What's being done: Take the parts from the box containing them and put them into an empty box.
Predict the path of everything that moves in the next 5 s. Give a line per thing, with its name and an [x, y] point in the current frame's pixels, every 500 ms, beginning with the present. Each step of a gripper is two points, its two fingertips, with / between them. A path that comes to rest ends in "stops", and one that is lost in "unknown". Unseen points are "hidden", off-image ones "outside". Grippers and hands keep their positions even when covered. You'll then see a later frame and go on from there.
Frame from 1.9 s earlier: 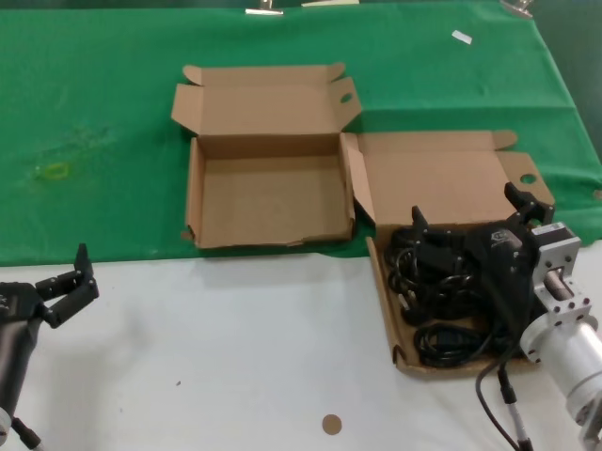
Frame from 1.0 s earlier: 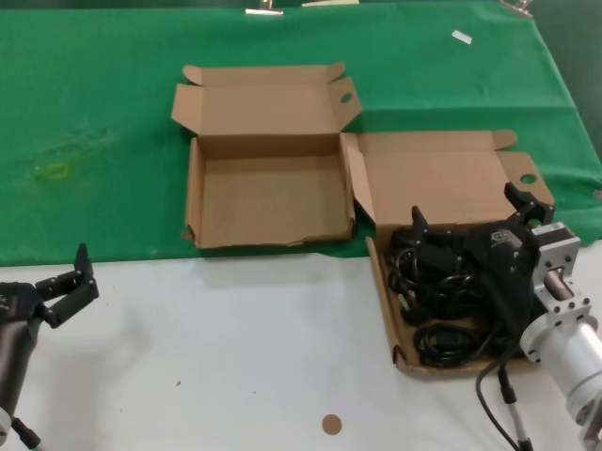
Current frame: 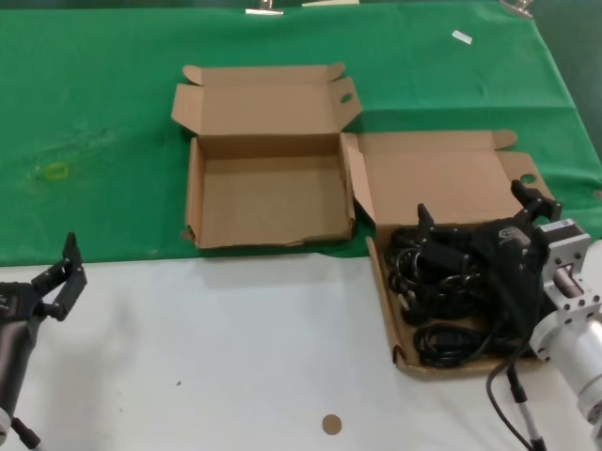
bundled black power cord: [463, 276] [463, 276] [463, 276] [463, 276] [463, 276] [463, 276] [463, 279] [463, 281] [456, 265] [423, 220] [363, 188]
robot's left gripper: outside/[75, 239] [14, 237]/[57, 234] [28, 234]/[44, 233] [33, 233]/[40, 233] stops
robot's right gripper: [426, 211]/[515, 187] [424, 212]/[510, 171] [433, 259]/[495, 187] [476, 295]/[508, 206] [499, 321]/[511, 233] [487, 308]/[493, 242] [482, 300]/[485, 261] [481, 288]/[482, 272] [477, 258]/[477, 251] [448, 208]/[448, 201] [370, 168]/[370, 161]

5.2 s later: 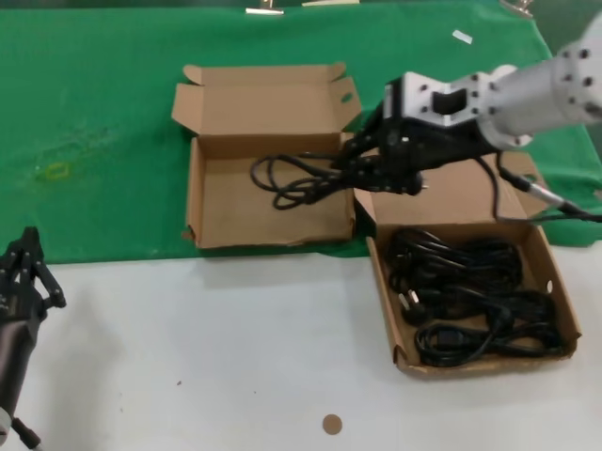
bundled black power cord: [334, 180] [310, 186] [286, 192] [262, 198] stops
robot's left gripper: [33, 233]/[40, 233] [33, 233]/[40, 233] [33, 233]/[40, 233] [33, 233]/[40, 233] [31, 234]/[42, 233] [15, 237]/[56, 234] outside/[72, 238] outside/[83, 243] stops
robot's right gripper: [338, 165]/[338, 158] [283, 158]/[283, 151] [268, 148]/[268, 140] [272, 149]/[273, 131] [258, 167]/[265, 124] [247, 188]/[277, 120] [266, 194]/[320, 128] [314, 197]/[386, 147] [386, 206]/[470, 175] [420, 213]/[509, 190] [420, 213]/[509, 190]

